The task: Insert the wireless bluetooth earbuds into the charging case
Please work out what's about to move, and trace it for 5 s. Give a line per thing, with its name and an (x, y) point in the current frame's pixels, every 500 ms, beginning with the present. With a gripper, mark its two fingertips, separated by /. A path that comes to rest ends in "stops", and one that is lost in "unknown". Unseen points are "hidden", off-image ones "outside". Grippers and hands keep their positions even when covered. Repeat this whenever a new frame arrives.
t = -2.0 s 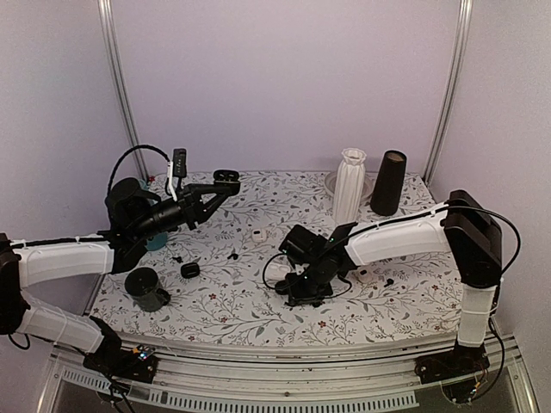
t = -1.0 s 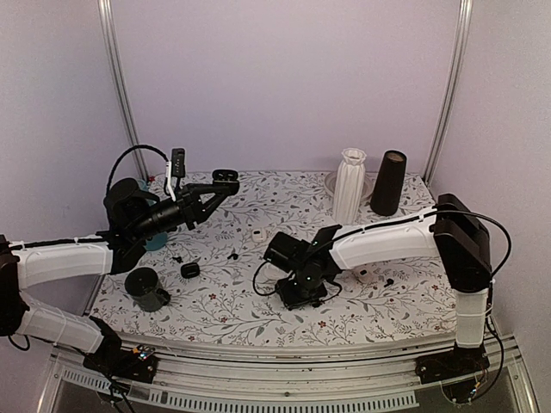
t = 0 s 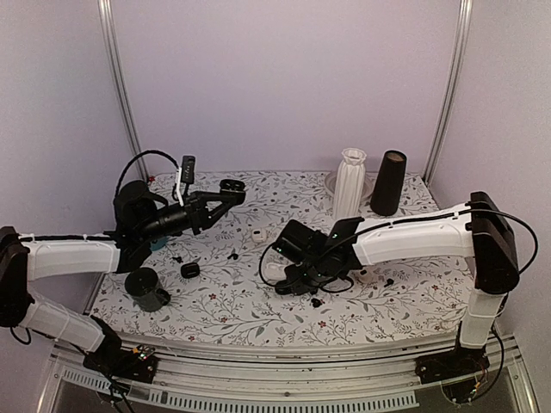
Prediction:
black charging case with gold trim: (232, 191) (244, 207) (266, 221) (270, 222) (269, 221) (267, 220) (265, 221) (262, 222) (260, 222) (258, 218) (255, 210)
robot's left gripper: (232, 197)/(234, 199) (243, 214)/(245, 216) (262, 229)/(262, 231) (267, 229)/(266, 231) (267, 228)/(266, 230) (266, 227)/(265, 229) (265, 226)/(264, 229) (263, 228)/(263, 232) (262, 227)/(261, 232) (257, 227)/(257, 233) (256, 222)/(256, 228)
robot's right gripper: (299, 282)/(303, 280) (301, 238)/(305, 236) (295, 212)/(299, 210) (283, 212)/(287, 209) (281, 216)/(284, 214) (281, 217)/(284, 214) (276, 219)/(279, 216) (272, 222)/(274, 219) (267, 222)/(271, 216) (260, 222)/(268, 213) (257, 216)/(267, 206)

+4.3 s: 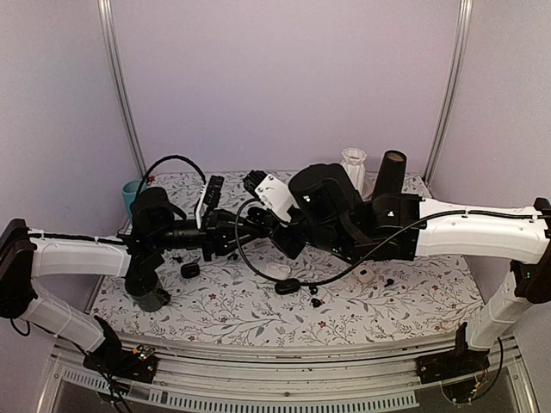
black charging case with gold trim: (259, 221) (256, 213) (253, 204) (250, 199) (250, 198) (251, 199) (250, 197) (249, 197) (248, 197) (250, 199) (256, 203)
robot's left gripper: (258, 227)/(258, 233) (256, 225)/(256, 231) (254, 213)/(255, 219) (251, 204)/(252, 211) (250, 203)/(251, 211) (253, 205)/(255, 214) (252, 204)/(254, 212) (249, 202)/(252, 211) (249, 202)/(252, 211) (250, 205)/(252, 214) (257, 209)/(258, 218)
robot's right gripper: (263, 222)/(270, 214) (257, 219)/(266, 209) (257, 210)/(276, 195) (274, 179)/(291, 174) (271, 181)/(284, 177) (265, 191)/(278, 187) (261, 201)/(275, 195) (261, 191)/(275, 190) (261, 183)/(272, 185) (263, 192)/(274, 191) (262, 196)/(275, 190)

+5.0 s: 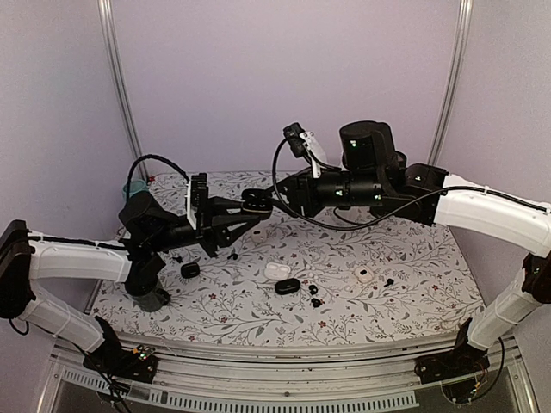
robot's left gripper: (257, 209)/(258, 218) (257, 214)/(256, 222) (255, 220)/(253, 227) (253, 220)/(250, 228) (252, 216)/(251, 224) (250, 208)/(252, 216) stops
robot's right gripper: (262, 196)/(276, 190) (261, 203)/(276, 190) (260, 205)/(277, 189) (260, 203)/(278, 185) (274, 190)/(295, 175) (315, 211)/(337, 207) (361, 253)/(380, 258) (380, 264)/(395, 274) (386, 275)/(398, 283) (386, 270)/(397, 278) (381, 268)/(392, 275)

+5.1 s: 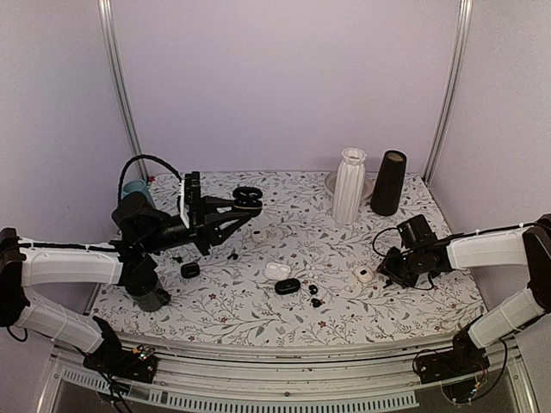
black earbud: (387, 283) (380, 291) (375, 295) (374, 295) (364, 294) (361, 294) (361, 294) hidden hidden hidden hidden
robot's right gripper: (379, 268)/(390, 276) (372, 279)/(384, 287) (372, 285)/(382, 292) (372, 291)/(381, 294) (356, 294)/(365, 296) (357, 280)/(365, 280) (357, 290)/(365, 288) (358, 295)/(365, 292) stops

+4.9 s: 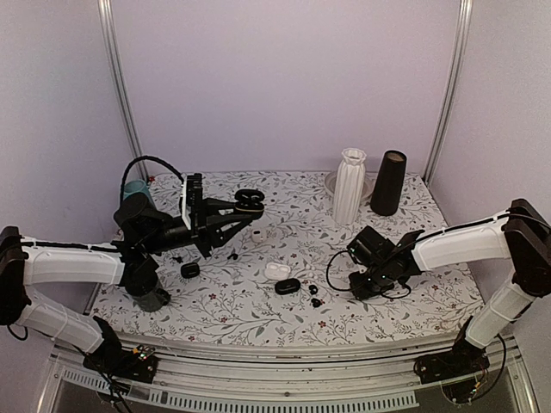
black charging case with gold trim: (250, 203) (250, 203) (247, 203) (246, 202) (247, 203) (252, 206) (257, 206) (258, 204) (236, 196) hidden hidden
robot's left gripper: (249, 209)/(251, 217) (249, 209)/(251, 217) (248, 209)/(249, 217) (247, 208)/(248, 217) (247, 209)/(249, 217) (251, 211)/(252, 218) (257, 213)/(259, 220) (264, 212)/(265, 219) (236, 203)/(240, 207) (199, 192)/(205, 192) (188, 224)/(194, 224)
robot's right gripper: (354, 293)/(361, 291) (358, 297)/(365, 296) (355, 293)/(363, 291) (357, 292)/(363, 291) (357, 292)/(361, 291) (352, 266)/(355, 266) (331, 217)/(333, 217) (301, 175)/(303, 175) (292, 198)/(297, 197) (258, 219)/(263, 219) (265, 212)/(272, 212)

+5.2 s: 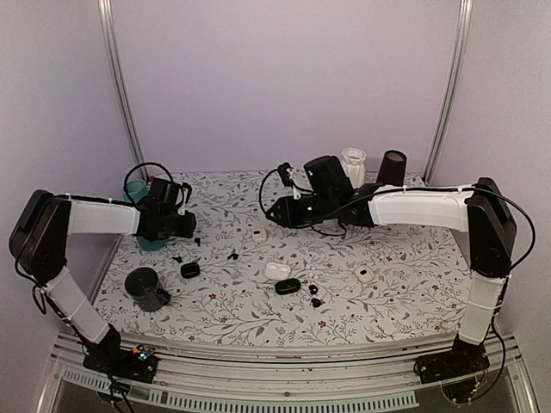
black charging case with gold trim: hidden hidden hidden (205, 234) (213, 238) (222, 247) (229, 256) (226, 245) (222, 228) (207, 201) (205, 194)
black earbud: (197, 241) (197, 241) (199, 242) (207, 245) (217, 252) (225, 261) (233, 272) (238, 277) (242, 282) stops
robot's left gripper: (187, 224)/(193, 225) (186, 233)/(192, 235) (189, 235)/(194, 237) (197, 238)/(202, 240) (213, 244)/(217, 247) (219, 250)/(224, 253) (226, 262)/(230, 266) (234, 272)/(238, 275) (221, 235)/(226, 237) (205, 205)/(210, 206) (202, 198)/(207, 200)
robot's right gripper: (268, 215)/(274, 214) (272, 213)/(278, 212) (275, 216)/(281, 215) (276, 217)/(282, 216) (279, 224)/(285, 222) (279, 227)/(285, 226) (278, 237)/(283, 235) (268, 251)/(274, 249) (243, 265)/(250, 262) (239, 273)/(248, 269) (239, 275)/(249, 271)

